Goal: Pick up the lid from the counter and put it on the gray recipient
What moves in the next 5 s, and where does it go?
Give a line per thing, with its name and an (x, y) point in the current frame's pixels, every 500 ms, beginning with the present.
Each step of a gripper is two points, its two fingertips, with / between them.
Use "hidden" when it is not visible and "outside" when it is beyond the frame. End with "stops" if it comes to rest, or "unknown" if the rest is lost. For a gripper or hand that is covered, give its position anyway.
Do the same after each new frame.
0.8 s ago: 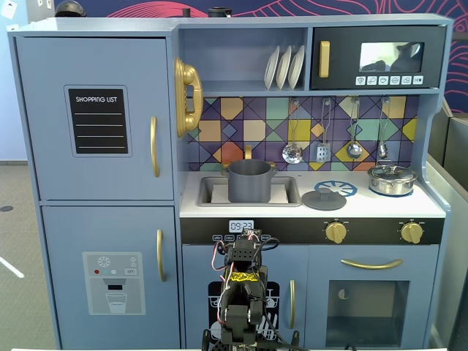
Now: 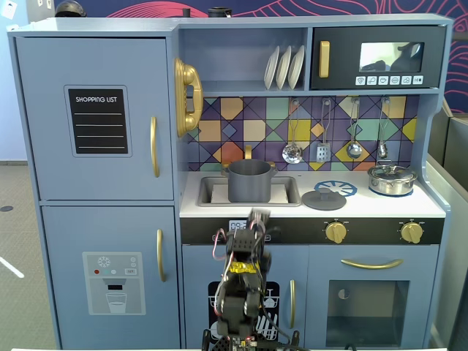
gray lid: (324, 200) (324, 200) (324, 200) (324, 200) (326, 200) (328, 200) (330, 200) (327, 186) (297, 167) (267, 161) (251, 163)
black robot gripper: (256, 252)/(263, 254) (286, 207)/(298, 208) (301, 197)/(315, 199) (312, 197)/(327, 199) (318, 196)/(331, 198) (322, 195)/(333, 196) (326, 193)/(336, 195) (323, 179)/(331, 181) (294, 159)/(302, 161) (263, 154)/(271, 154) (247, 156)/(255, 156)

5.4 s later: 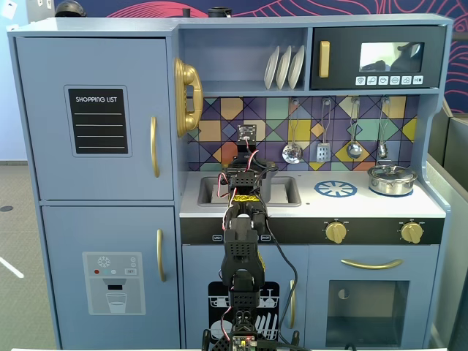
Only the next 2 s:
black robot gripper: (246, 158)/(254, 158) (244, 159)/(257, 159) (245, 158)/(260, 159) (243, 187)/(256, 188) (248, 244)/(254, 244)

